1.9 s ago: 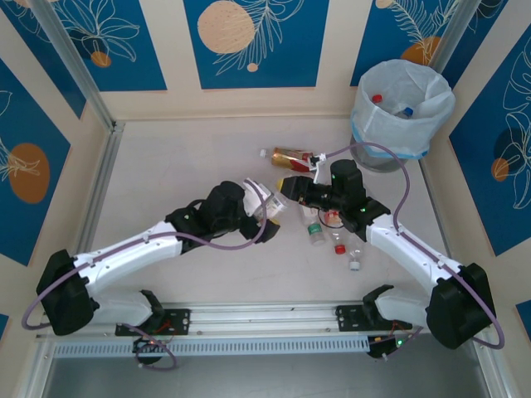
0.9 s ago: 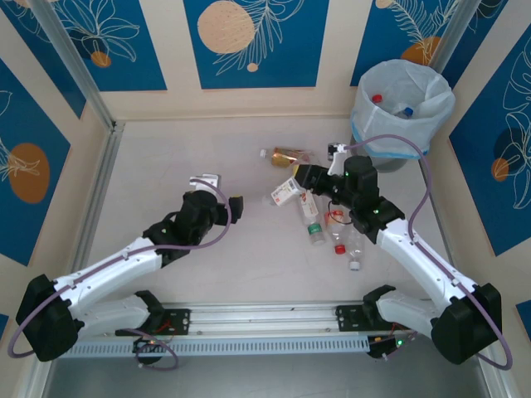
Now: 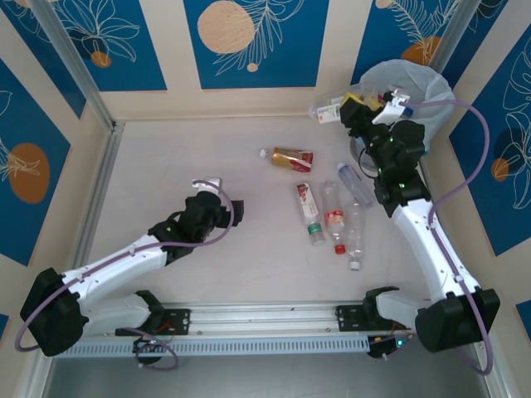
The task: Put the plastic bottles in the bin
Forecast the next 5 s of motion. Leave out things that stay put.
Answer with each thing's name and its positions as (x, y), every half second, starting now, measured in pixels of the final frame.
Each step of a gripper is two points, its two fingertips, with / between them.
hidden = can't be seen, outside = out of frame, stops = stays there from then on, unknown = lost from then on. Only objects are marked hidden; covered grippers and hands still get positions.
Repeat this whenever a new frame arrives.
clear bottle with white label: (342, 104) (362, 65) (362, 60) (374, 56) (384, 72) hidden hidden hidden hidden hidden (389, 111)
robot's left gripper: (205, 199)/(236, 201) (210, 200)/(240, 203) (211, 199)/(241, 202) (211, 199)/(241, 203) (212, 200)/(242, 203) (213, 201)/(242, 204) (213, 202)/(243, 204) (214, 201)/(244, 204) (215, 201)/(244, 201) (206, 206)/(235, 201) (222, 210)/(248, 208)
robot's right gripper: (349, 96)/(361, 97) (358, 59)/(373, 61) (356, 56)/(371, 56) (371, 52)/(386, 53) (388, 59)/(404, 62) (388, 80)/(402, 83) (380, 82)/(403, 89) (374, 80)/(404, 89) (365, 102)/(395, 112) (343, 147)/(371, 155) (311, 188)/(338, 195)

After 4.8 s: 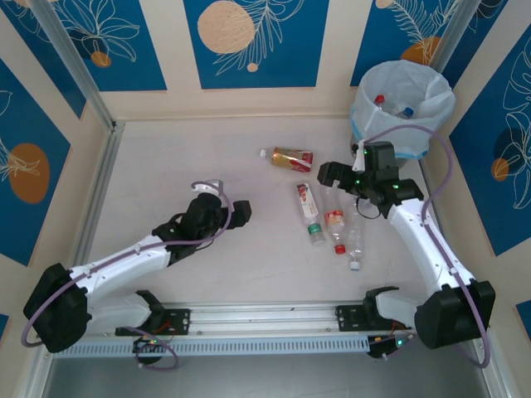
bottle with green neck band: (309, 212) (309, 212) (309, 212) (309, 212) (311, 212) (312, 209) (313, 194) (315, 170) (344, 130) (373, 89) (407, 66)
robot's left gripper: (217, 207)/(244, 204) (223, 214)/(249, 211) (234, 219)/(258, 220) (234, 220)/(259, 221) (233, 219)/(258, 220) (233, 219)/(258, 220) (232, 219)/(257, 219) (222, 211)/(248, 209) (231, 201)/(257, 203) (222, 196)/(250, 193) (218, 197)/(245, 193)
robot's right gripper: (323, 173)/(350, 180) (304, 207)/(330, 211) (299, 231)/(323, 231) (302, 235)/(323, 234) (301, 238)/(321, 237) (307, 245)/(324, 245) (309, 230)/(320, 230) (312, 208)/(323, 208) (316, 174)/(328, 173) (341, 130)/(353, 130) (391, 106)/(403, 109)

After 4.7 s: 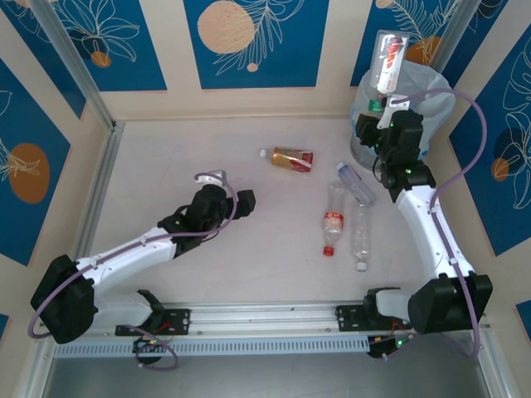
bottle with green neck band: (385, 73) (422, 61) (424, 65) hidden (407, 109) stops
robot's left gripper: (221, 197)/(248, 193) (218, 198)/(245, 194) (218, 199)/(245, 194) (219, 199)/(246, 194) (232, 199)/(258, 200) (244, 199)/(267, 208) (255, 205)/(273, 222) (254, 209)/(272, 227) (272, 217)/(291, 235) (280, 218)/(300, 236) (280, 218)/(301, 235)
robot's right gripper: (364, 117)/(377, 118) (401, 105)/(413, 108) (402, 106)/(416, 110) (399, 105)/(416, 110) (390, 104)/(414, 111) (362, 131)/(392, 141) (330, 184)/(358, 193) (318, 222)/(347, 229) (315, 242)/(342, 249) (316, 248)/(337, 254) (320, 249)/(337, 254)

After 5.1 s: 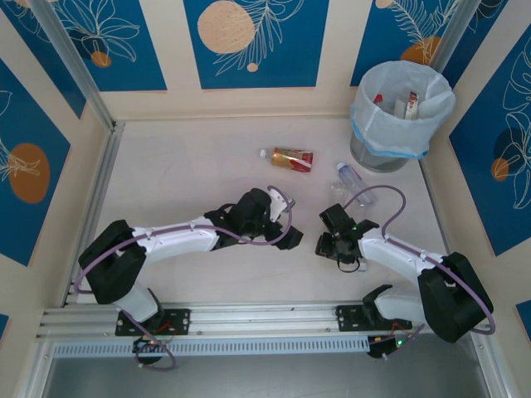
cola bottle with red cap: (335, 218) (333, 215) (328, 203) (324, 182) (324, 156) (346, 122) (385, 93) (414, 77) (419, 62) (420, 53) hidden
robot's left gripper: (280, 218)/(301, 235) (281, 215)/(301, 232) (278, 212)/(299, 228) (271, 208)/(295, 222) (268, 206)/(292, 219) stops
robot's right gripper: (322, 250)/(337, 254) (325, 250)/(333, 252) (320, 242)/(328, 244) (316, 225)/(323, 227) (307, 196)/(314, 195) (334, 154)/(341, 156) (362, 145)/(371, 146) (395, 124)/(404, 126) (397, 112)/(406, 114) (402, 97)/(411, 99) (398, 99)/(416, 102)

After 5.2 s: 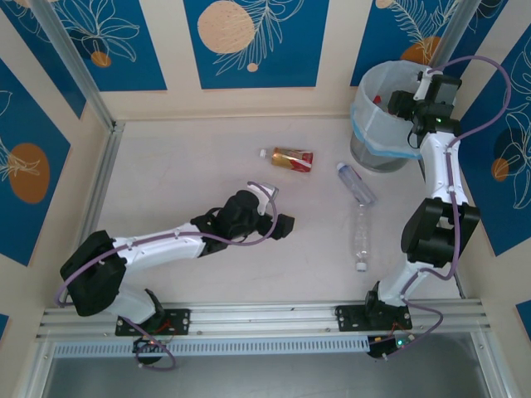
cola bottle with red cap: hidden (402, 109) hidden hidden hidden (412, 116) stops
clear bottle with white cap: (361, 236) (361, 236) (361, 236) (361, 236) (361, 236) (361, 236) (361, 236) (361, 236) (355, 237) (349, 236) (347, 234)
robot's left gripper: (266, 206)/(290, 218) (265, 207)/(290, 219) (265, 209)/(290, 220) (265, 208)/(290, 220) (265, 209)/(290, 220) (271, 212)/(294, 223) (282, 215)/(304, 228) stops
robot's right gripper: (397, 98)/(418, 103) (408, 82)/(440, 93) (393, 80)/(425, 86) (422, 90)/(453, 103) (410, 91)/(439, 104) (397, 113)/(427, 129) (367, 183)/(393, 200) (352, 220)/(378, 237) (343, 223)/(368, 240) (335, 233)/(357, 244) (337, 233)/(352, 240)

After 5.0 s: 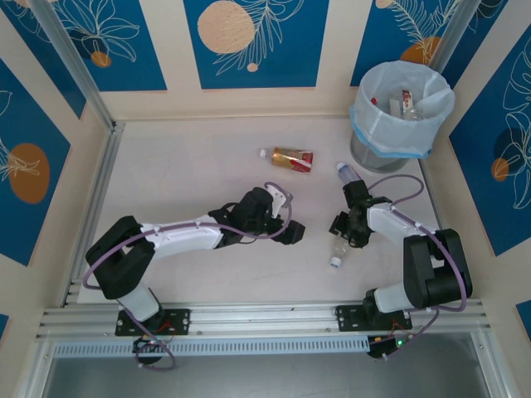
clear bottle with white cap: (347, 234) (344, 228) (344, 215) (344, 185) (345, 155) (378, 91) (386, 52) (378, 60) hidden hidden hidden
robot's left gripper: (279, 217)/(302, 229) (279, 217)/(302, 229) (278, 215)/(301, 226) (277, 210)/(300, 221) (275, 206)/(299, 217) (271, 206)/(295, 217) (266, 207)/(291, 217) (265, 207)/(291, 216) stops
robot's right gripper: (337, 233)/(352, 240) (333, 228)/(347, 235) (332, 212)/(345, 218) (331, 189)/(343, 194) (333, 150)/(345, 153) (370, 85)/(385, 89) (379, 48)/(396, 49) (373, 64)/(389, 64) (374, 62)/(407, 65) (369, 67)/(402, 71) (355, 86)/(386, 93)

